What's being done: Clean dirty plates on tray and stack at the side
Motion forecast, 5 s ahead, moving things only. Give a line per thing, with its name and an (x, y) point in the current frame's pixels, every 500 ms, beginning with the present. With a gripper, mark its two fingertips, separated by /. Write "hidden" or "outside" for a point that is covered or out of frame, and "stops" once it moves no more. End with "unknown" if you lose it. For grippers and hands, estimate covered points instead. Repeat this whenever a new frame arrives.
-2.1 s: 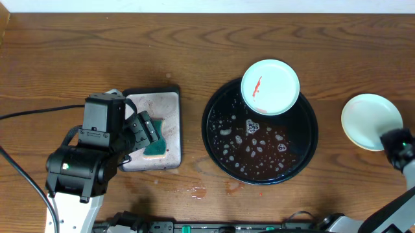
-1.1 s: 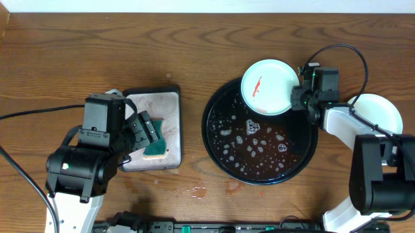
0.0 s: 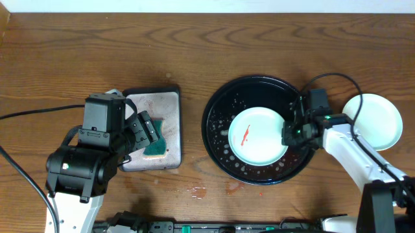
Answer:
pale green plate: (258, 136) (259, 142) (258, 142) (258, 142) (258, 142) (258, 142) (258, 142) (257, 142) (255, 142) (251, 142) (250, 141)
green sponge: (154, 138) (154, 138) (154, 138) (154, 142) (154, 144) (154, 143) (162, 128) (225, 128) (244, 149) (235, 142) (235, 140)
robot's left gripper: (122, 133)/(151, 122) (120, 134)/(153, 121) (131, 140)/(154, 133) (153, 139)/(155, 139) (145, 137)/(159, 133) (153, 143)/(154, 143) (161, 120)/(163, 119) (230, 119)/(232, 119) (247, 144)/(249, 144) (227, 137)/(229, 137) (265, 140)/(266, 140)
robot's right gripper: (288, 136)/(288, 136) (282, 140)/(290, 139) (279, 127)/(289, 125) (279, 131)/(289, 129) (279, 130)/(289, 129) (279, 131)/(289, 129) (289, 129)/(297, 130) (281, 139)/(285, 139) (281, 139)/(281, 139) stops

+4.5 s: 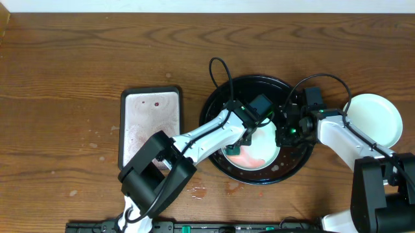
pale green plate: (251, 142) (250, 141) (249, 140) (249, 139) (250, 139) (251, 139) (250, 139) (254, 134) (260, 124) (259, 119) (257, 118)
green sponge: (235, 142) (235, 140) (234, 139) (236, 141) (244, 148) (228, 149) (178, 140) (150, 137) (152, 143) stops
robot's left gripper: (227, 137)/(229, 137) (265, 140)/(266, 140) (245, 145)/(246, 145) (236, 130)/(237, 130) (260, 150)/(262, 150) (234, 136)/(235, 136) (165, 108)/(166, 108) (141, 134)/(145, 133) (127, 133)/(152, 123) (121, 136)/(151, 124) (121, 136)/(152, 124)
robot's right gripper: (278, 140)/(278, 140) (279, 139)/(279, 139) (278, 139)/(278, 139) (277, 140)/(277, 140) (278, 139)/(278, 139) (278, 139)/(278, 139) (278, 139)/(278, 139) (281, 137)/(281, 137) (293, 117)/(293, 117) (284, 117)/(284, 117) (279, 117)/(279, 117)

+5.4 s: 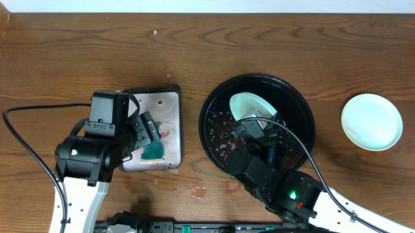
pale green plate: (255, 116) (255, 116) (255, 116) (258, 115) (263, 111) (268, 111) (265, 111) (317, 105) (359, 114) (373, 122) (373, 122)
robot's right gripper: (278, 115)/(278, 115) (278, 114)/(278, 114) (278, 114)/(278, 114) (278, 115)/(278, 115) (286, 111)/(286, 111) (290, 109)/(290, 109) (290, 109)/(290, 109) (328, 109)/(328, 109) (394, 137)/(395, 139) (351, 92)/(361, 102) (291, 117)/(316, 105)

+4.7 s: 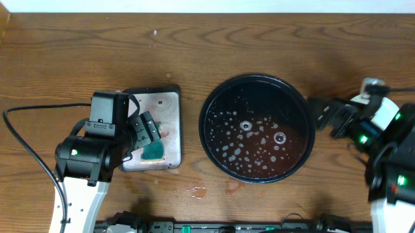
robot's left gripper: (121, 136)/(152, 124) (121, 136)/(152, 124) (121, 136)/(152, 124) (121, 136)/(152, 124) (121, 136)/(152, 124) (110, 117)/(141, 105) (103, 134)/(129, 123) (106, 138)/(130, 128) stops
robot's right gripper: (309, 98)/(331, 99) (290, 120)/(317, 107) (299, 138)/(333, 133) (298, 135)/(331, 131) stops

